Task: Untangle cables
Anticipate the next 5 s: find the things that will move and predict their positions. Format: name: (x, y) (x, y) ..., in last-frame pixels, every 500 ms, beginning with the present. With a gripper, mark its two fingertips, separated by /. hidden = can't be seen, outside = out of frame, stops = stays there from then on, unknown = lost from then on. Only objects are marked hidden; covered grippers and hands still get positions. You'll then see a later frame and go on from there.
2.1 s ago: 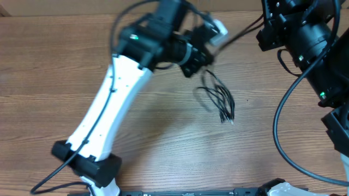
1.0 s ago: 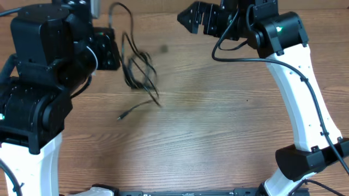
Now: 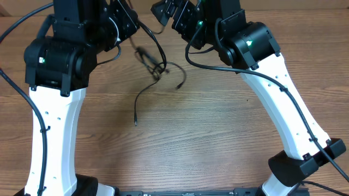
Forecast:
thin black cable: (152, 82) (146, 77) (142, 75) (141, 81) (143, 82) (134, 82) (122, 84) (114, 90) (129, 80) (129, 91) (145, 134)
black cable with silver plugs: (155, 65) (148, 58) (143, 54) (142, 62) (147, 66) (135, 65) (118, 64) (109, 66) (136, 39) (134, 51) (161, 123)
thick black cable: (152, 48) (143, 39) (137, 33) (135, 35) (134, 35) (107, 36) (70, 38) (74, 47) (124, 26) (123, 30) (140, 69)
robot's left gripper: (134, 13)/(135, 12) outside outside outside outside outside outside outside outside outside outside
robot's right gripper: (155, 10)/(179, 27) (146, 11)/(170, 9) (151, 33)/(170, 15) (145, 55)/(161, 38) (148, 56)/(159, 45) (148, 59)/(148, 59) (185, 26)/(185, 26) (238, 11)/(255, 4) (179, 48)/(193, 31) (150, 55)/(166, 32) (132, 72)/(142, 48)

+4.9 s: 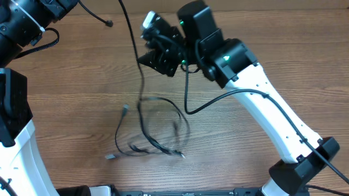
thin black cable: (145, 139) (145, 122) (142, 119) (141, 117) (139, 115) (143, 112) (166, 93) (172, 82) (254, 66) (224, 84) (197, 85)
black cable with silver plugs: (162, 130) (157, 105) (148, 95) (143, 92) (137, 89) (147, 83) (196, 46) (229, 38) (330, 27) (255, 41) (200, 54)
thick black cable: (140, 73) (142, 57) (134, 54) (125, 52) (122, 50) (125, 46) (136, 15) (90, 83) (82, 180) (46, 166) hidden
robot's left gripper: outside outside outside outside outside outside outside outside outside (2, 31)/(2, 31) (26, 17)/(26, 17)
robot's right gripper: (140, 60)/(145, 49) (136, 50)/(155, 21) (162, 38)/(182, 15) (154, 67)/(164, 43) (142, 71)/(148, 56) (145, 68)/(145, 68) (210, 15)/(210, 15) outside outside outside (182, 18)/(182, 18)

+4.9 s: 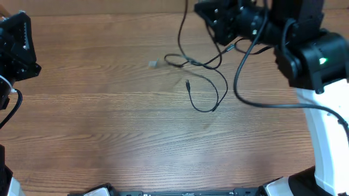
thin black cable: (201, 84) (181, 89) (184, 86) (191, 82) (194, 82) (196, 79) (195, 80) (197, 77) (199, 73) (203, 67) (167, 57)
black cable with silver plugs: (204, 52) (182, 61) (188, 56) (198, 50) (203, 51) (211, 50) (213, 54) (219, 47) (227, 39) (237, 23) (150, 13)
robot's left gripper: (25, 17)/(25, 17) (32, 17)/(32, 17) (116, 38)/(138, 44) (143, 40)/(164, 63) (154, 47)/(168, 64) (172, 53)/(172, 53) (181, 33)/(186, 40) (184, 37)/(191, 49) (188, 15)/(199, 32) (200, 18)/(200, 18) outside
robot's right gripper: (195, 10)/(195, 10) (150, 31)/(150, 31) outside (198, 1)/(198, 1) (199, 2)/(199, 2) outside outside outside outside outside outside

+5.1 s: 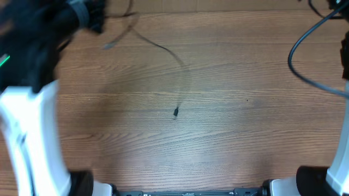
thin black cable: (158, 54) (117, 112) (147, 71) (146, 79) (145, 81) (152, 80) (152, 80) (152, 80) (152, 80) (152, 80) (155, 80)
black cable with silver plugs: (128, 11) (79, 84) (156, 30) (155, 29) (152, 26) (152, 20) (143, 27) (145, 28) (154, 30) (177, 25) (236, 35)
robot's left gripper: outside (75, 5)/(75, 5) outside outside outside outside outside outside outside outside outside
robot's right gripper: outside outside outside (211, 24)/outside (175, 56)/(182, 31) (166, 57)/(174, 30) (164, 19)/outside (162, 10)/outside outside outside outside

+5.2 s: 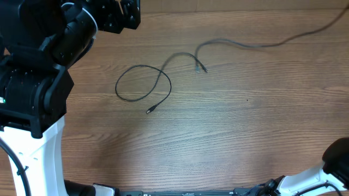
black cable with silver plugs: (267, 42) (281, 50) (290, 51) (292, 51) (292, 51) (292, 51) (292, 51) (292, 51) (293, 50) (285, 17) (304, 27)
robot's left gripper: outside outside (104, 3)/(147, 14) (109, 8)/(150, 19) (109, 10)/(149, 21) (109, 20)/(148, 30) (108, 28)/(147, 39) (108, 34)/(146, 46) (108, 39)/(146, 51) stops
robot's right gripper: outside outside (335, 50)/(336, 50) (330, 28)/(348, 38) (310, 1)/(326, 19) (238, 18)/(249, 41) (234, 37)/(234, 58) (230, 45)/(230, 52) (236, 44)/(236, 44) outside outside

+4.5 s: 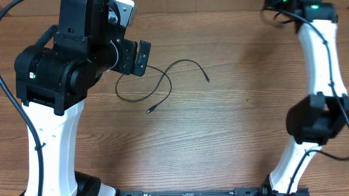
black cable with silver plugs: (284, 16) (303, 26) (315, 33) stops
robot's left gripper: (108, 39)/(146, 51) (108, 42)/(146, 52) (112, 40)/(149, 50) (110, 38)/(149, 49) (103, 37)/(142, 45) (89, 29)/(131, 27) (40, 28)/(82, 10) (30, 43)/(73, 26) (31, 50)/(75, 36) (38, 53)/(81, 39) (40, 56)/(83, 44)
robot's right gripper: outside outside (326, 30)/(342, 43) (340, 5)/outside outside/(289, 10) (191, 39)/(217, 30) (167, 71)/(182, 55) (147, 100)/(159, 81) (149, 105)/(161, 87) (144, 88)/(159, 71) (161, 74)/(179, 80)

